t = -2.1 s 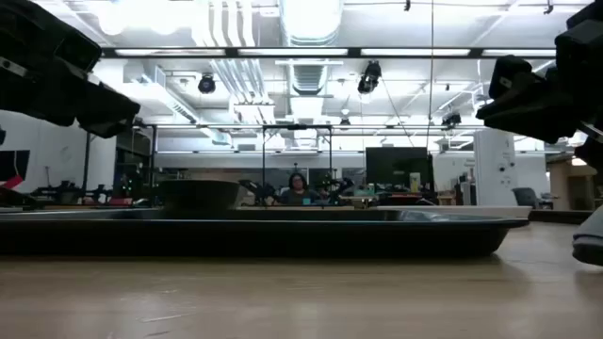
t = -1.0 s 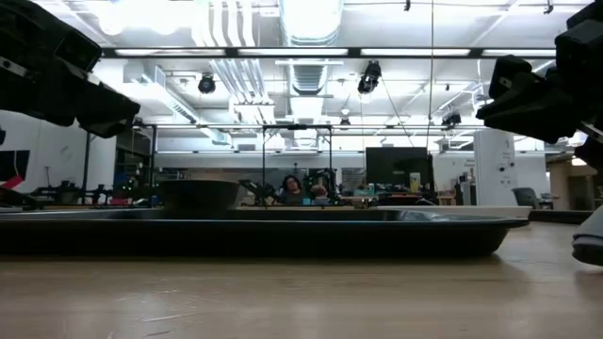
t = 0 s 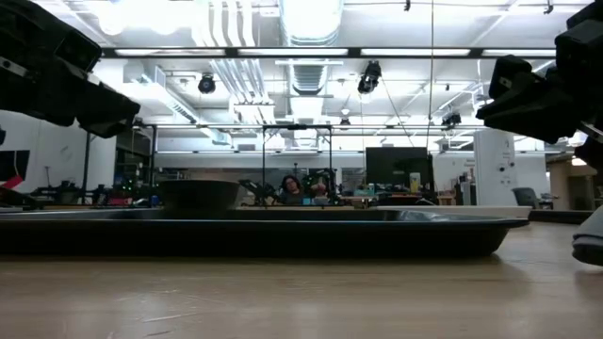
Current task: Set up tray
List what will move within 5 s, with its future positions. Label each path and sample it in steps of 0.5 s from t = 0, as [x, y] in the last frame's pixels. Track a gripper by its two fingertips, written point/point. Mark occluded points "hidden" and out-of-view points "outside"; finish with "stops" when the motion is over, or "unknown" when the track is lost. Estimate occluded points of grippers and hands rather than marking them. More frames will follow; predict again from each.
robot's left gripper: [136, 110]/[127, 105] [136, 110]/[127, 105] [136, 110]/[127, 105] [136, 110]/[127, 105] [136, 110]/[127, 105] [136, 110]/[127, 105] [136, 110]/[127, 105] [138, 101]/[130, 96] [139, 100]/[130, 95] [141, 16]/[132, 4] outside

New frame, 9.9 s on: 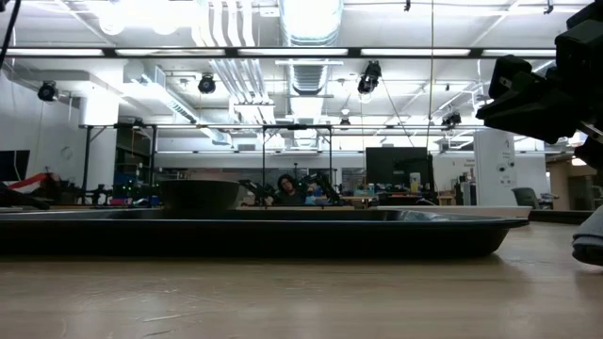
peach mug: hidden hidden hidden hidden hidden hidden hidden hidden [24, 61] [79, 81] [133, 101]
robot's left gripper: outside outside outside outside outside outside outside outside [53, 59]/[53, 59] [141, 99]/[141, 99] [152, 111]/[152, 111]

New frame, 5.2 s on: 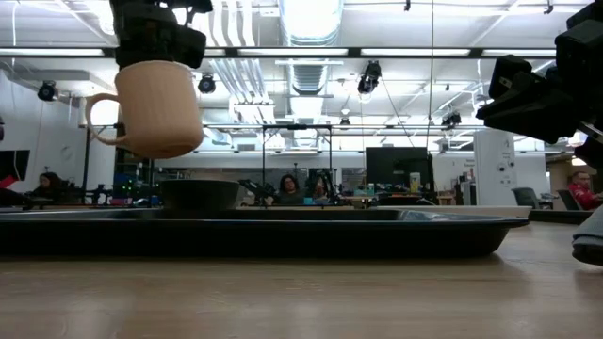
peach mug: [155, 109] [152, 132] [149, 156] [152, 172] [155, 184] [158, 184] [157, 186] [153, 191] stops
robot's left gripper: [160, 111]/[160, 111] [162, 112]/[162, 112] [135, 163]/[135, 163] [152, 163]/[152, 163] [158, 169]/[158, 169] [155, 171]/[155, 171] [154, 172]/[154, 172] [150, 175]/[152, 174] [158, 164]/[162, 163] [199, 111]/[204, 108] [190, 67]/[194, 60]

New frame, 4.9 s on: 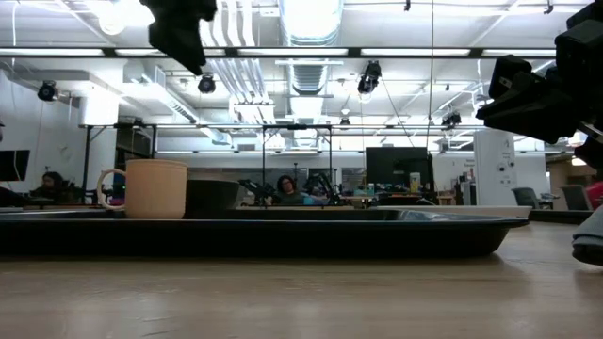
robot's left gripper: [194, 73]/[198, 66] [174, 65]/[177, 57] [175, 67]/[178, 58] [167, 47]/[167, 35] [152, 51]/[149, 38] [151, 48]/[146, 36] [151, 49]/[145, 39] [155, 67]/[148, 59] [153, 73]/[146, 65] [152, 94]/[145, 88] [153, 107]/[147, 100]

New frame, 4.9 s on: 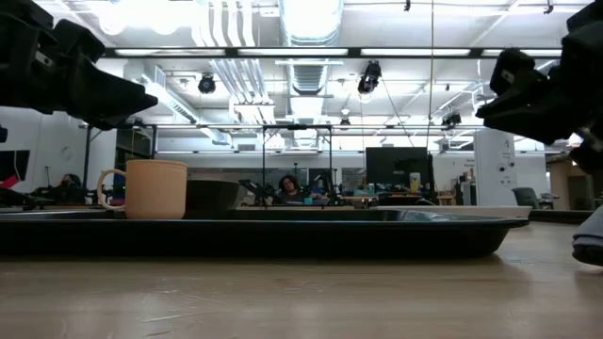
robot's left gripper: [153, 104]/[146, 97] [155, 112]/[148, 107] [158, 79]/[151, 72] stops
robot's right gripper: [482, 123]/[476, 117] [466, 110]/[463, 102] [466, 19]/[464, 22] [444, 57]/[443, 59] [450, 100]/[448, 101] [440, 136]/[436, 131] [452, 164]/[447, 160] [452, 175]/[450, 172] [457, 193]/[455, 189] [462, 202]/[462, 199] [456, 200]/[456, 198]

